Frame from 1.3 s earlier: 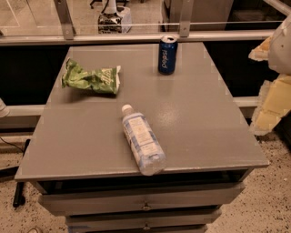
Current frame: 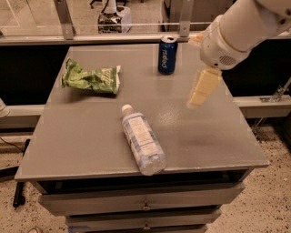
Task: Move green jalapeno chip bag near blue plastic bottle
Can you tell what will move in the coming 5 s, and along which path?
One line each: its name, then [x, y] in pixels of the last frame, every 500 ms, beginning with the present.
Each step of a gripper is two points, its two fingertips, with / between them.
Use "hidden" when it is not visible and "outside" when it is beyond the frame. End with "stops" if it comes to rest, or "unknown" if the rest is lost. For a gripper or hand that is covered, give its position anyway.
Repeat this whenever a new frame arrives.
robot gripper with yellow fingers: [191, 106]/[190, 41] [176, 102]/[175, 42] [164, 95]/[166, 39] [150, 87]/[157, 34] [131, 79]/[144, 29] [112, 81]/[127, 37] [99, 85]/[114, 45] [92, 90]/[105, 55] [94, 83]/[101, 64] [97, 77]/[98, 71] [99, 80]/[100, 74]

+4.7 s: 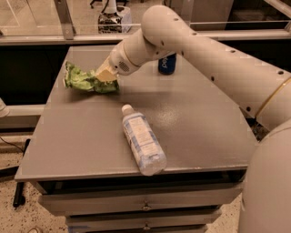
green jalapeno chip bag: [92, 80] [97, 80] [114, 75] [134, 70] [151, 73] [160, 83] [157, 94] [154, 106] [151, 110] [151, 110] [152, 112]
robot gripper with yellow fingers: [96, 78]/[97, 73] [100, 80]/[101, 74] [116, 71]/[117, 68] [139, 64]/[140, 60] [155, 66]/[156, 62] [162, 76]/[164, 72] [160, 90]/[161, 86] [157, 104]/[158, 100] [153, 108]/[155, 104] [154, 110]/[163, 95] [155, 118]/[184, 71]

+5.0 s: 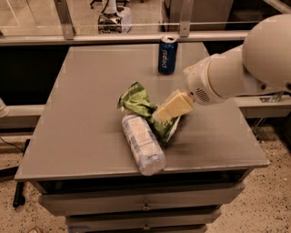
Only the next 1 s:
robot gripper with yellow fingers: [155, 118]/[184, 71] [179, 105]/[217, 49] [211, 87]/[249, 26]

